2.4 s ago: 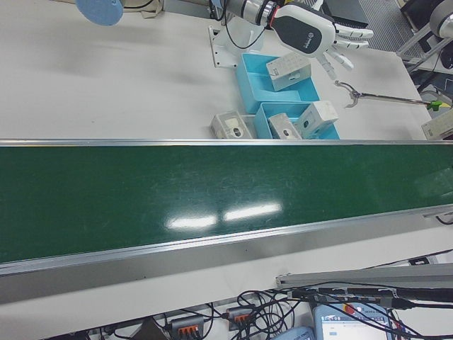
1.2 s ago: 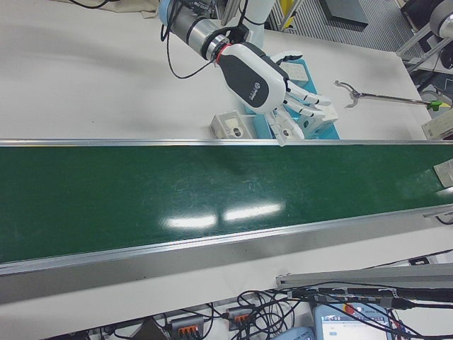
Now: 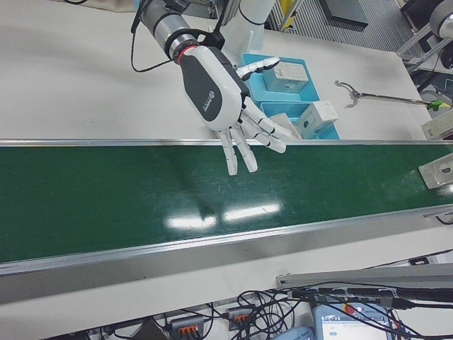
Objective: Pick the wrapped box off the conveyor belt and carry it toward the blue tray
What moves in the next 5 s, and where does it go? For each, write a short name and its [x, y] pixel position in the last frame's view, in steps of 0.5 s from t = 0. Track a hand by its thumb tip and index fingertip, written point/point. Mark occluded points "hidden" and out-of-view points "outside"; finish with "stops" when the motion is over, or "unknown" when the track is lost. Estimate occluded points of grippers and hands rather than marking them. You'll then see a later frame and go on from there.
wrapped white box: [452, 169] [445, 169] [438, 169] [431, 169] [425, 169] [418, 169] [411, 170] [404, 170] [397, 170] [386, 170] [377, 171]
white five-fingered robot hand: [280, 60]/[292, 136] [264, 69]/[267, 147] [276, 67]/[284, 143] [288, 65]/[301, 138] [296, 72]/[310, 141] [300, 84]/[313, 149] [308, 99]/[322, 163] [319, 115]/[336, 181] [322, 108]/[338, 185] [310, 117]/[326, 185] [306, 123]/[323, 185]

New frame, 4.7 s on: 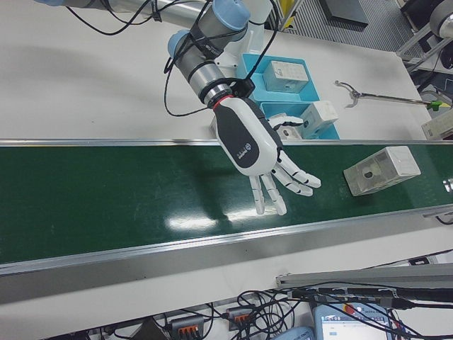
wrapped white box: [382, 171] [374, 171] [366, 171] [354, 172] [342, 172] [331, 172] [321, 171] [313, 167] [318, 139] [333, 91] [348, 43]
white five-fingered robot hand: [304, 122]/[321, 184] [308, 125]/[325, 186] [313, 128]/[329, 187] [314, 137]/[329, 195] [314, 143]/[328, 200] [316, 141]/[329, 200] [318, 140]/[330, 197] [318, 140]/[329, 185] [323, 115]/[336, 155] [333, 69]/[350, 108] [342, 24]/[365, 62]

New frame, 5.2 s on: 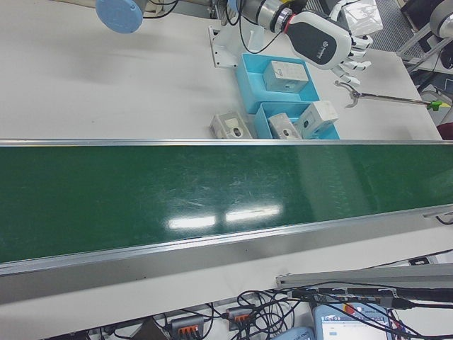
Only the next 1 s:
wrapped white box: [355, 21] [333, 46] [311, 71]
white five-fingered robot hand: [347, 2]/[372, 40] [344, 1]/[375, 35] [342, 1]/[379, 30]

